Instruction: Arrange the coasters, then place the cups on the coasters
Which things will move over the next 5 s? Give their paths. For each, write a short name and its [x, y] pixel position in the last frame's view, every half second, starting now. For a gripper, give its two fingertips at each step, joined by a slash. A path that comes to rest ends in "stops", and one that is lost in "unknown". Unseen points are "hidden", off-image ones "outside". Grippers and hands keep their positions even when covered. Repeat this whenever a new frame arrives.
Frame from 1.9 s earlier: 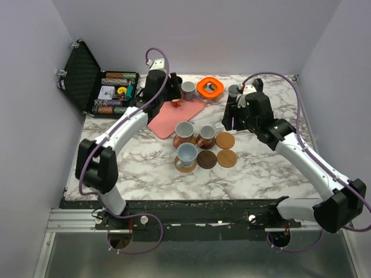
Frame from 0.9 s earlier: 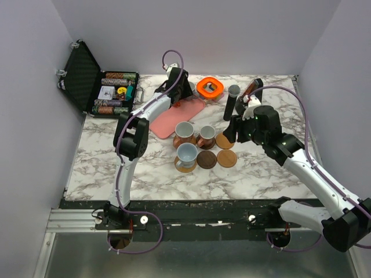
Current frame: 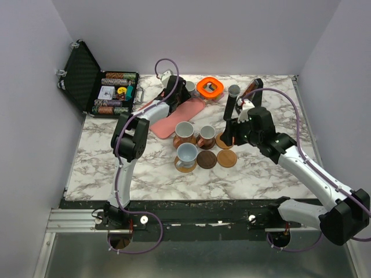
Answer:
small gray mug: [188, 92] [188, 91] [188, 91] [189, 91] [189, 90] [189, 91] [189, 93] [190, 96] [196, 96] [208, 99] [214, 118]
robot's left gripper: [181, 98]/[188, 93] [182, 93]/[188, 88] [183, 86]/[189, 81] [181, 92]/[187, 87] [180, 92]/[187, 87] [179, 94]/[185, 90] [181, 92]/[182, 92] [183, 96]/[183, 96] [186, 87]/[186, 87] [200, 92]/[200, 92] [211, 110]/[211, 110]
robot's right gripper: [221, 137]/[231, 134] [219, 139]/[230, 136] [219, 140]/[229, 137] [219, 142]/[230, 139] [219, 143]/[230, 140] [219, 143]/[230, 140] [219, 143]/[229, 141] [219, 143]/[229, 140] [225, 129]/[237, 127] [229, 109]/[242, 108] [222, 114]/[232, 113]

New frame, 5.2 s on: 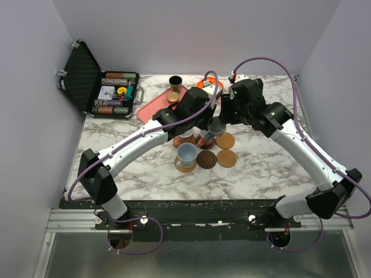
small gray mug: [216, 127] [213, 129] [212, 130] [213, 131] [218, 129] [223, 140] [217, 149] [208, 156] stops
robot's left gripper: [211, 120]/[211, 120] [208, 123]/[208, 123] [208, 123]/[208, 123] [210, 125]/[210, 125] [200, 119]/[214, 126] [147, 101]/[168, 107] [141, 113]/[160, 115] stops
robot's right gripper: [221, 116]/[230, 115] [222, 124]/[229, 123] [221, 122]/[231, 122] [219, 127]/[224, 126] [227, 127]/[227, 127] [235, 134]/[235, 134] [223, 147]/[223, 147] [215, 151]/[215, 151] [214, 151]/[214, 151] [214, 150]/[214, 150] [213, 148]/[214, 148]

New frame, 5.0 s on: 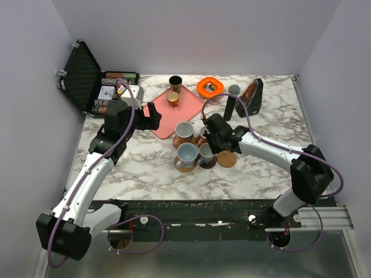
robot's left gripper: [141, 112]/[160, 115] [141, 112]/[161, 115] [141, 112]/[160, 115] [143, 112]/[161, 113] [163, 90]/[180, 90] [176, 89]/[186, 90] [176, 90]/[184, 91] [173, 90]/[179, 90] [172, 90]/[176, 90] [174, 88]/[175, 88] [175, 89]/[176, 89]
robot's right gripper: [213, 148]/[214, 148] [212, 150]/[218, 147] [209, 148]/[220, 143] [213, 140]/[226, 134] [222, 135]/[237, 131] [225, 139]/[241, 136] [226, 140]/[241, 136] [224, 141]/[239, 137] [222, 143]/[237, 139] [222, 143]/[237, 139] [225, 140]/[240, 137]

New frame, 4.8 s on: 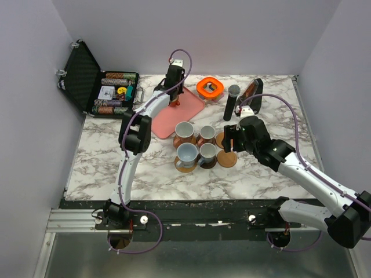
dark brown cup: hidden [179, 79] [181, 71] [195, 77] [209, 109] [214, 124] [216, 127] [221, 128] [233, 127] [230, 132] [226, 134]
robot's left gripper: [176, 87]/[176, 88] [175, 82]/[176, 82] [176, 77]/[176, 77] [191, 77]/[192, 78] [199, 122]/[199, 123] [205, 130]/[205, 131] [207, 133]/[208, 133] [206, 131]/[211, 135] [192, 114]/[207, 130] [157, 102]/[176, 108] [159, 103]/[178, 109]
robot's right gripper: [223, 142]/[238, 138] [229, 137]/[245, 135] [234, 126]/[250, 126] [233, 111]/[247, 110] [229, 117]/[241, 116] [219, 120]/[230, 119] [220, 121]/[227, 120] [223, 123]/[223, 123] [243, 119]/[243, 119] [237, 126]/[237, 126] [233, 129]/[233, 129]

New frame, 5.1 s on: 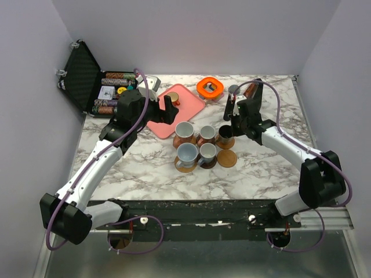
robot's left gripper: [160, 104]/[178, 109] [161, 105]/[179, 110] [162, 105]/[179, 110] [162, 105]/[180, 110] [163, 105]/[180, 110] [163, 105]/[180, 111] [163, 105]/[181, 111] [162, 105]/[180, 110] [158, 98]/[173, 97] [160, 91]/[170, 89] [160, 98]/[166, 97]
robot's right gripper: [232, 129]/[232, 129] [233, 129]/[233, 129] [233, 129]/[233, 129] [232, 130]/[233, 129] [232, 130]/[233, 130] [231, 130]/[232, 129] [227, 132]/[236, 130] [229, 127]/[240, 124] [237, 110]/[250, 108] [244, 115]/[257, 112] [243, 117]/[256, 114]

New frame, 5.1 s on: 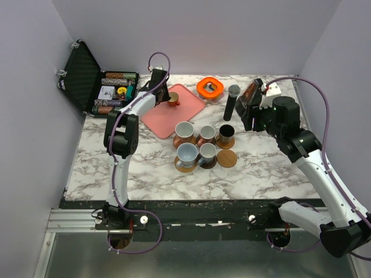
small orange cup: [173, 99] [171, 89] [176, 88] [197, 118] [211, 134] [214, 137] [218, 139] [230, 141] [234, 151] [231, 151] [229, 154]
robot's left gripper: [162, 98]/[165, 98] [165, 98]/[165, 98] [167, 71]/[167, 71] [199, 115]/[199, 115] [208, 128]/[208, 128] [211, 131]/[211, 131] [208, 129]/[215, 133] [178, 109]/[198, 117] [166, 107]/[186, 112] stops
robot's right gripper: [243, 117]/[256, 114] [243, 118]/[256, 115] [239, 113]/[250, 111] [223, 120]/[232, 118] [219, 130]/[228, 129] [220, 134]/[225, 134] [224, 134]/[224, 134] [240, 135]/[240, 135] [242, 153]/[242, 153] [238, 153]/[238, 153] [236, 156]/[236, 156]

